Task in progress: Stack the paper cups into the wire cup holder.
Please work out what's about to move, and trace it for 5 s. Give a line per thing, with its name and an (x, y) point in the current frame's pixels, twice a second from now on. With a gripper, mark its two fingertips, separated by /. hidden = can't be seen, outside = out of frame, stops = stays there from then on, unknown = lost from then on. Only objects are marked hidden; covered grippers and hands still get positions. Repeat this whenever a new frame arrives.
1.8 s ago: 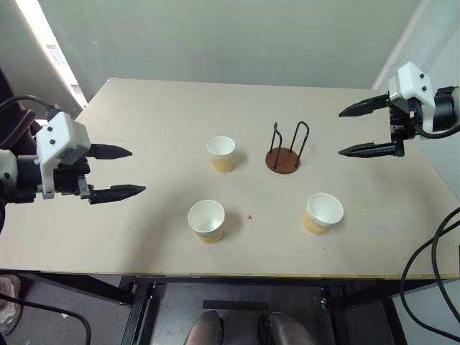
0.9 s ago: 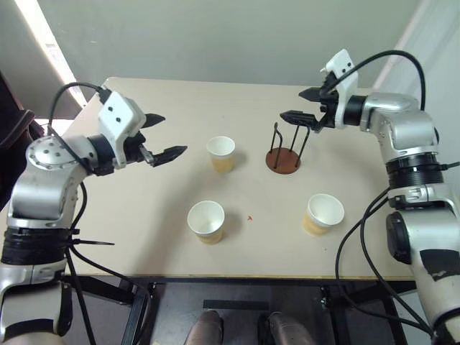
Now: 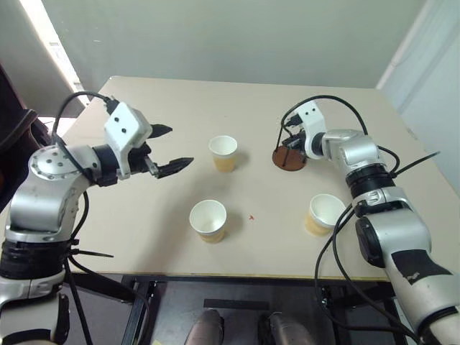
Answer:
wire cup holder with wooden base: (292, 146) (288, 149) (279, 170) (269, 191) (263, 203) stops
yellow paper cup: (326, 215) (326, 215) (324, 215) (323, 214) (323, 214) (323, 214) (323, 214) (323, 208) (289, 155) (275, 168) (268, 200)
left gripper: (173, 129)/(194, 158) (181, 156)/(191, 191) (185, 162)/(194, 198) (189, 168)/(196, 204) (193, 170)/(199, 207) (205, 168)/(209, 205) (209, 166)/(214, 203) (206, 164)/(211, 200) (200, 162)/(207, 198) (198, 164)/(205, 199) (198, 167)/(204, 203)
right gripper: (285, 125)/(282, 142) (292, 150)/(290, 155) (281, 169)/(283, 181) (270, 188)/(276, 206) (281, 180)/(293, 211) (309, 186)/(325, 222) (315, 210)/(323, 234) (324, 211)/(324, 221) (300, 159)/(295, 170) (283, 158)/(290, 182) (272, 174)/(294, 213)

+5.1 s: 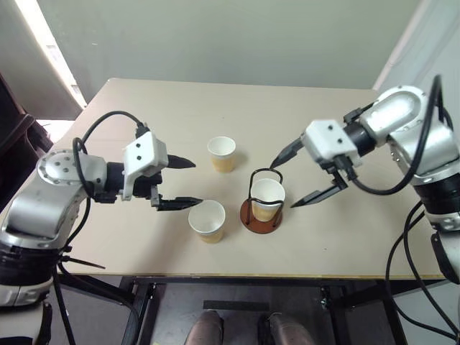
wire cup holder with wooden base: (263, 203) (263, 203) (263, 203) (263, 203) (263, 203) (263, 203) (263, 203) (268, 204) (272, 206) stops
yellow paper cup: (268, 200) (268, 200) (268, 200) (268, 200) (268, 200) (268, 200) (269, 200) (272, 200) (277, 202) (276, 206) (275, 207)
yellow paper cup: (207, 221) (207, 221) (210, 228) (211, 230) (211, 230) (209, 229) (202, 187) (234, 157) (264, 174) (275, 196) (276, 203)
yellow paper cup: (222, 154) (222, 154) (222, 154) (222, 154) (222, 154) (222, 154) (224, 154) (227, 154) (230, 156) stops
left gripper: (196, 166)/(203, 201) (209, 186)/(208, 213) (215, 203)/(213, 211) (214, 192)/(213, 197) (214, 188)/(208, 214) (219, 203)/(214, 223) (208, 165)/(209, 172) (241, 131)/(243, 139) (275, 152)/(276, 160) (289, 166)/(282, 183) (272, 154)/(266, 180)
right gripper: (270, 168)/(290, 207) (258, 136)/(264, 176) (262, 128)/(263, 168) (277, 133)/(279, 173) (279, 137)/(282, 176) (278, 140)/(282, 180) (304, 152)/(315, 194) (318, 153)/(329, 194) (325, 155)/(333, 197) (326, 160)/(332, 201) (322, 159)/(325, 198)

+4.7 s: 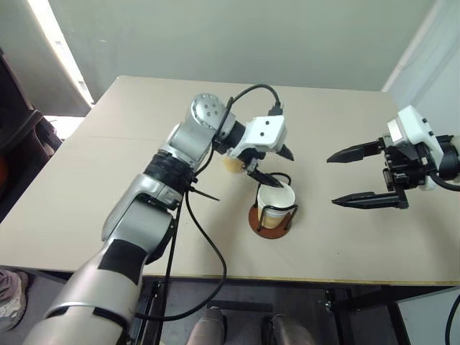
wire cup holder with wooden base: (273, 208) (274, 208) (275, 208) (275, 208) (275, 210) (273, 209) (271, 208) (272, 209) (270, 209) (265, 210) (264, 209)
yellow paper cup: (233, 155) (234, 155) (234, 155) (232, 151) (251, 120) (269, 135) (273, 181) (273, 188) (275, 201) (270, 201) (268, 200)
left gripper: (294, 160)/(284, 187) (258, 149)/(254, 176) (230, 143)/(231, 167) (232, 148)/(234, 159) (244, 125)/(246, 130) (257, 139)/(259, 147) (265, 182)/(266, 191) (269, 185)/(266, 196) (269, 172)/(258, 195) (172, 164)/(181, 193) (155, 167)/(166, 196)
right gripper: (326, 161)/(331, 201) (319, 157)/(321, 196) (314, 155)/(313, 193) (324, 157)/(320, 195) (348, 131)/(348, 175) (363, 125)/(365, 172) (363, 139)/(365, 184) (360, 141)/(361, 185) (348, 145)/(350, 188) (328, 150)/(336, 181) (332, 146)/(338, 176)

